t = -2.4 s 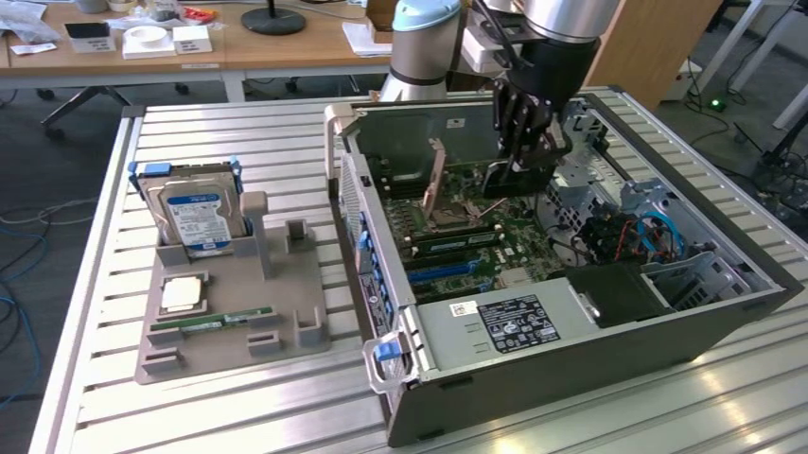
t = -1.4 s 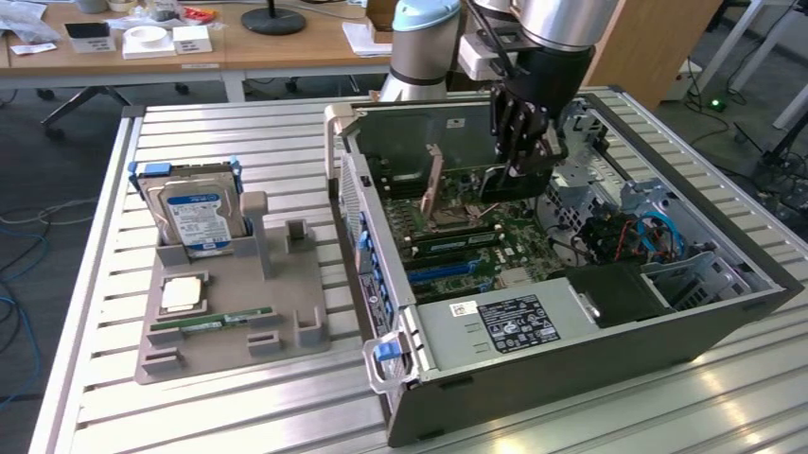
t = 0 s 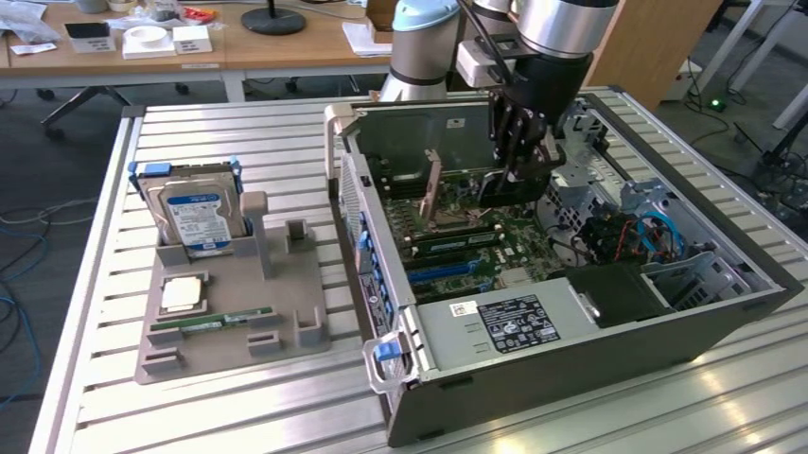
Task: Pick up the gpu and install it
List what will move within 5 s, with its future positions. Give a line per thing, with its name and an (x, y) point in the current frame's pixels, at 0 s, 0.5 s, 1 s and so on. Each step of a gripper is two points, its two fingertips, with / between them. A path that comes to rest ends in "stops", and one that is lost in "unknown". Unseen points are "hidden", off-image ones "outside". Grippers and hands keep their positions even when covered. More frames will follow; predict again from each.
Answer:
graphics card with black heatsink: (484, 192) (484, 193) (485, 195) (485, 196) (486, 198) (484, 201) (481, 205) (478, 209) (475, 215) (472, 220) (469, 225)
gripper: (499, 182)/(504, 191) (499, 182)/(504, 191) (499, 183)/(505, 192) (501, 186)/(506, 196) (502, 187)/(507, 197) (503, 191)/(509, 201) (500, 194)/(506, 204) (495, 199)/(500, 209) (491, 204)/(496, 214) (487, 209)/(492, 220) (483, 214)/(489, 224)

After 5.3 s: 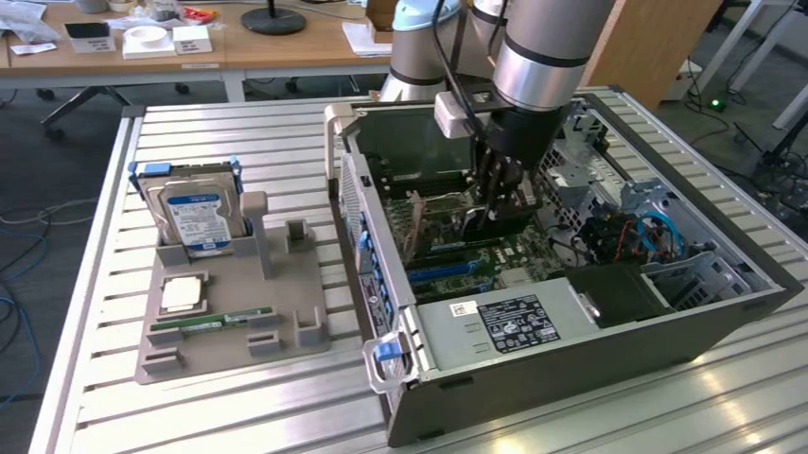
graphics card with black heatsink: (467, 228) (464, 234) (460, 239) (457, 242) stops
gripper: (481, 217)/(486, 227) (478, 221)/(483, 231) (474, 225)/(479, 235) (470, 229)/(475, 240) (468, 232)/(473, 242) stops

